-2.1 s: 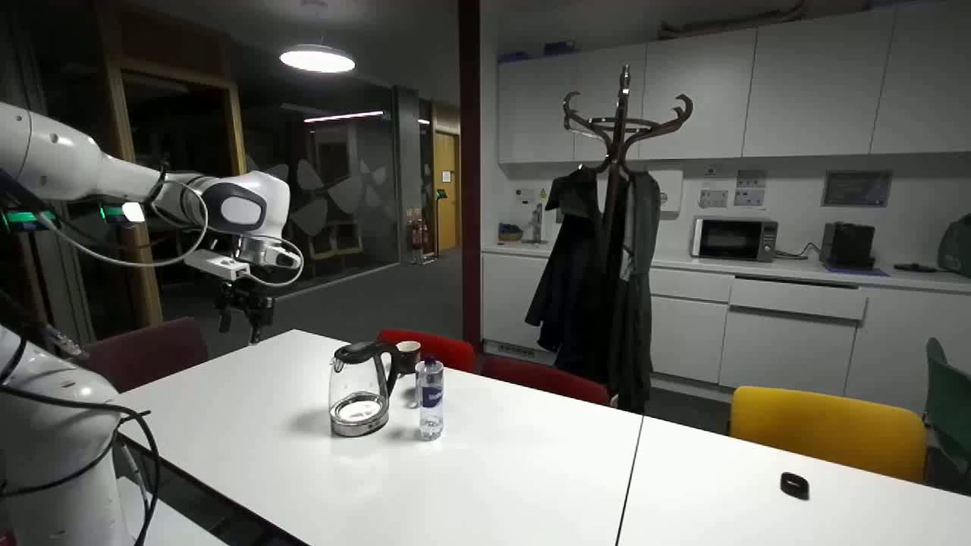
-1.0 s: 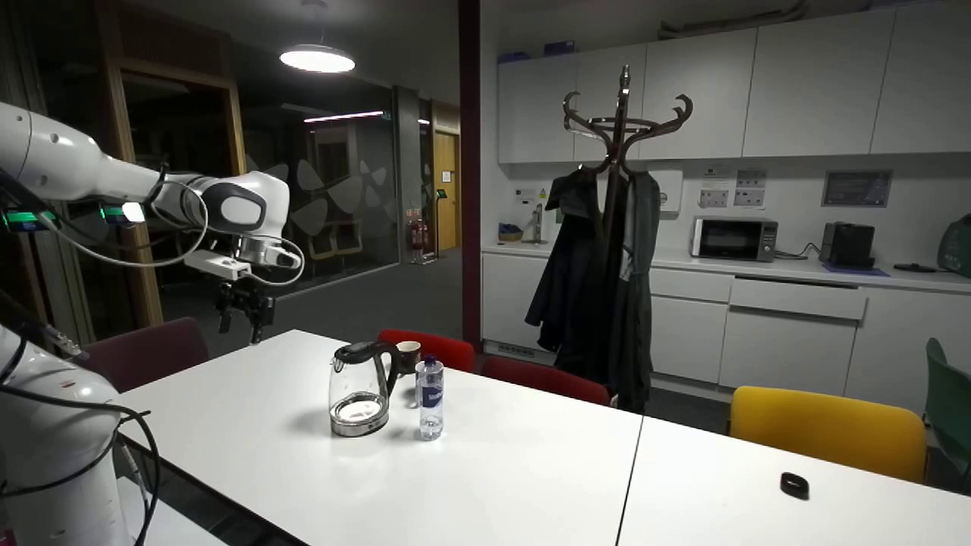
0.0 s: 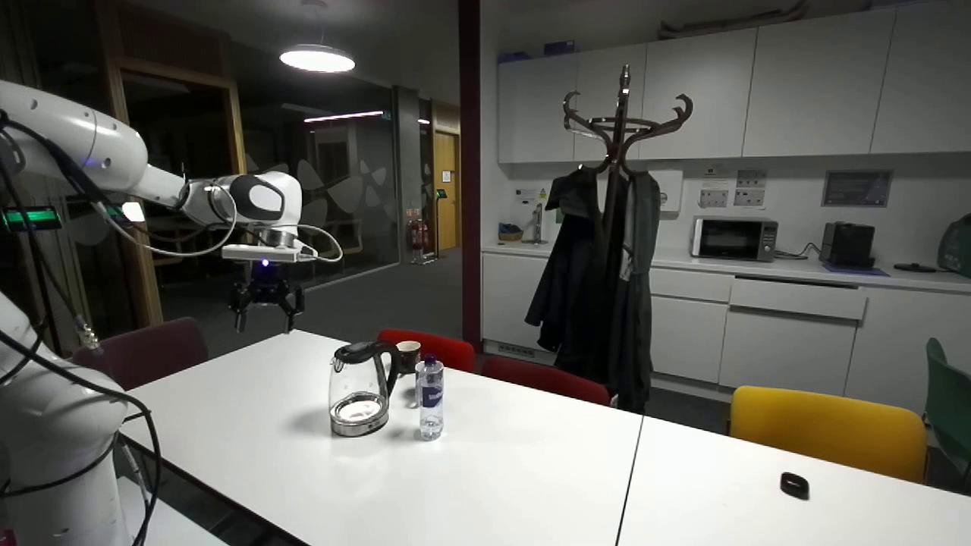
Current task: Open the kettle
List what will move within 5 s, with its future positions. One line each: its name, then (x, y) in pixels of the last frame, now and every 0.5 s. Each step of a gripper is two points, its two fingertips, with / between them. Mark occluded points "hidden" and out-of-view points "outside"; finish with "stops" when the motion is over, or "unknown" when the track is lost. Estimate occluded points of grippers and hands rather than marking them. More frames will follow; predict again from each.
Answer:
gripper: (287, 334)/(244, 332) (289, 331)/(246, 330) (295, 323)/(253, 323) (294, 324)/(253, 325) (297, 325)/(257, 326) (310, 317)/(276, 323) (328, 302)/(300, 316) (333, 297)/(305, 313) (335, 300)/(306, 317) (340, 299)/(312, 318) (351, 302)/(325, 322)

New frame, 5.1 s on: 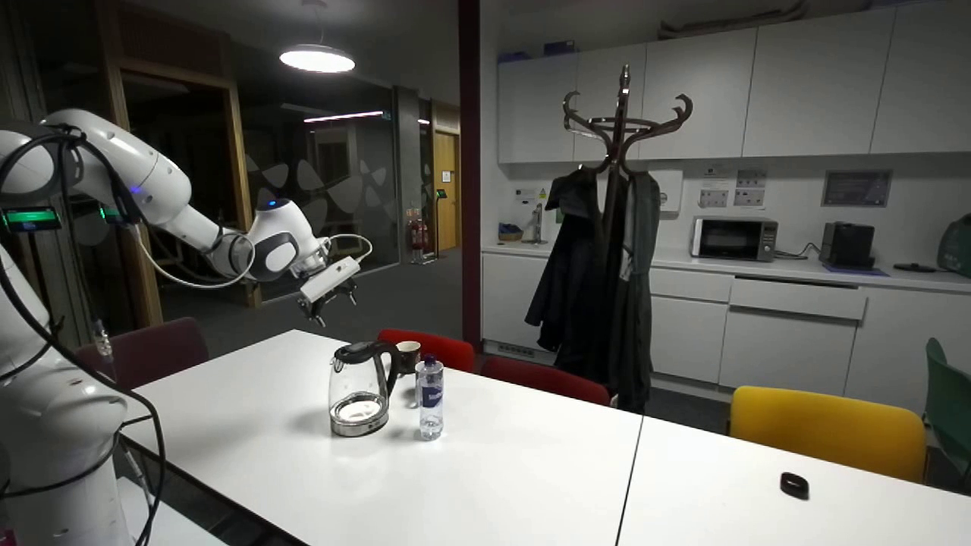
gripper: (352, 302)/(326, 322) (356, 305)/(329, 324) (358, 309)/(330, 327) (359, 312)/(331, 330) (363, 320)/(335, 338) (366, 324)/(338, 343) (367, 326)/(341, 347) stops

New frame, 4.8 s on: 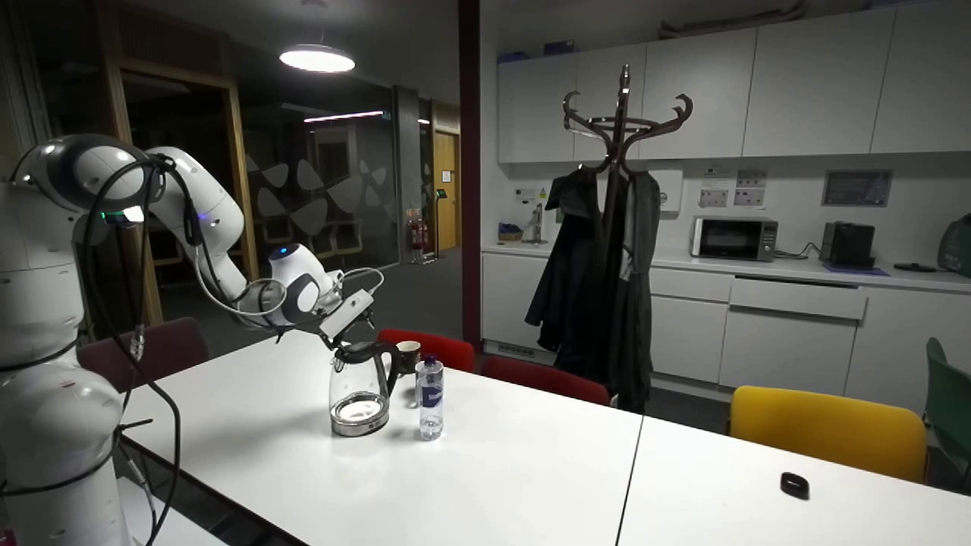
gripper: (370, 326)/(347, 348) (372, 324)/(350, 347) (374, 326)/(356, 347) (371, 334)/(364, 342) (369, 327)/(369, 328) (370, 319)/(365, 326) (370, 304)/(355, 325) (368, 290)/(351, 315) (365, 283)/(346, 307) (347, 289)/(322, 309) (328, 300)/(299, 314)

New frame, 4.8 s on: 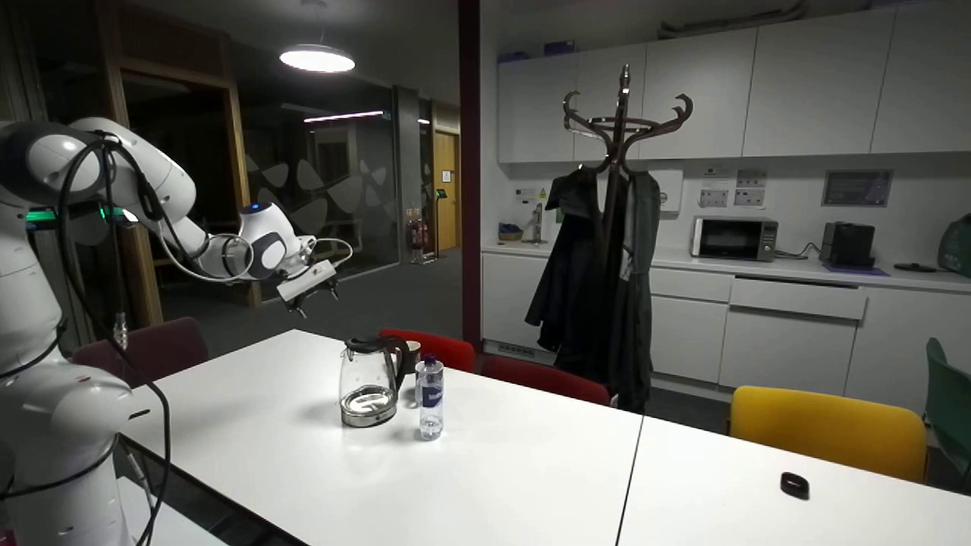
gripper: (335, 296)/(308, 312) (323, 300)/(292, 314) (329, 309)/(298, 325) (344, 317)/(317, 338) (351, 319)/(327, 342) (350, 314)/(328, 339) (354, 316)/(334, 342) (359, 320)/(339, 345) (368, 298)/(350, 324) (367, 299)/(350, 324) (360, 310)/(341, 335)

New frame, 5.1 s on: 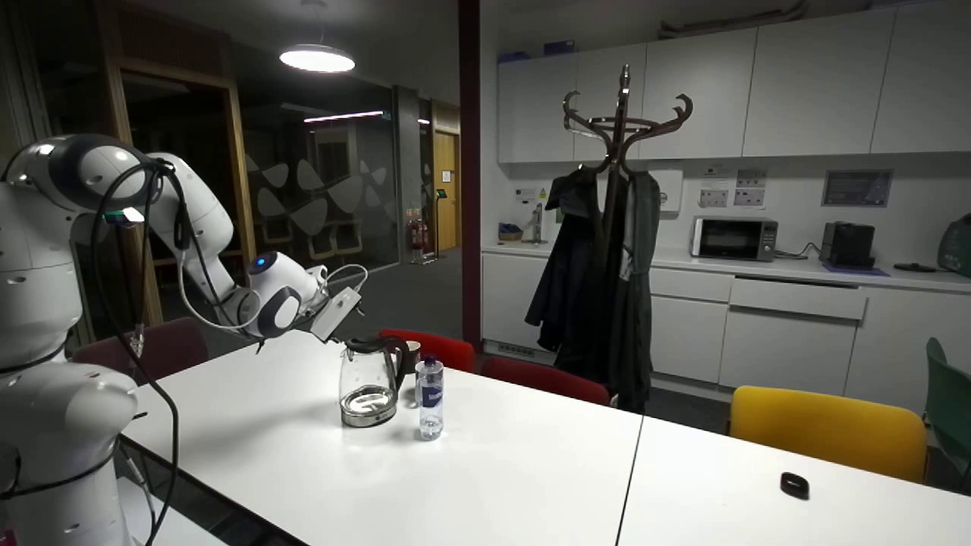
gripper: (360, 313)/(340, 337) (362, 327)/(340, 350) (362, 330)/(340, 353) (364, 323)/(343, 347) (365, 321)/(344, 344) (366, 319)/(345, 343) (368, 319)/(347, 343) (369, 316)/(350, 341) (371, 310)/(353, 335) (372, 306)/(355, 331) (374, 300)/(357, 325)

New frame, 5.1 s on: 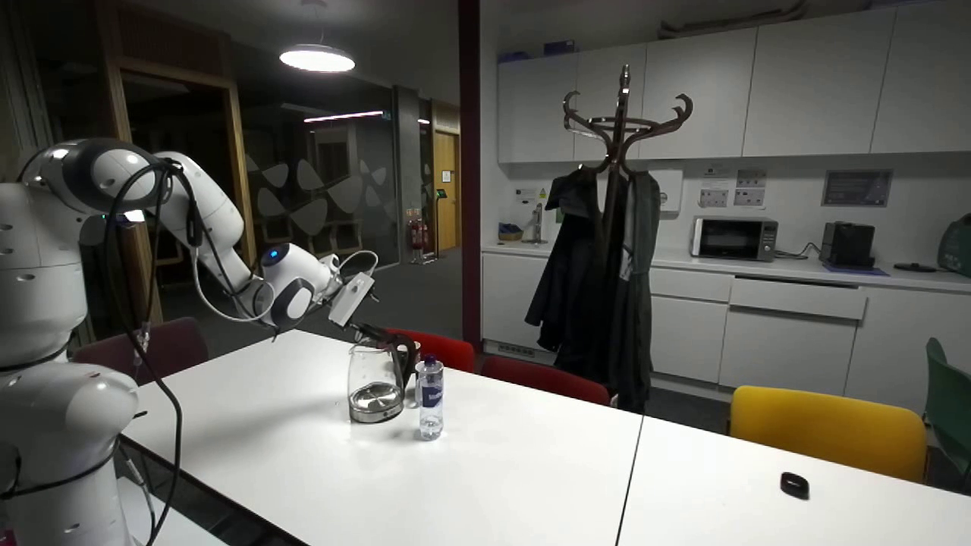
gripper: (375, 299)/(358, 324) (379, 291)/(364, 314) (384, 281)/(368, 305) (387, 277)/(370, 301) (384, 288)/(364, 310) (373, 303)/(350, 322) (366, 316)/(340, 333) (351, 320)/(322, 334) (343, 315)/(312, 323) (334, 317)/(304, 319) (312, 326)/(281, 323)

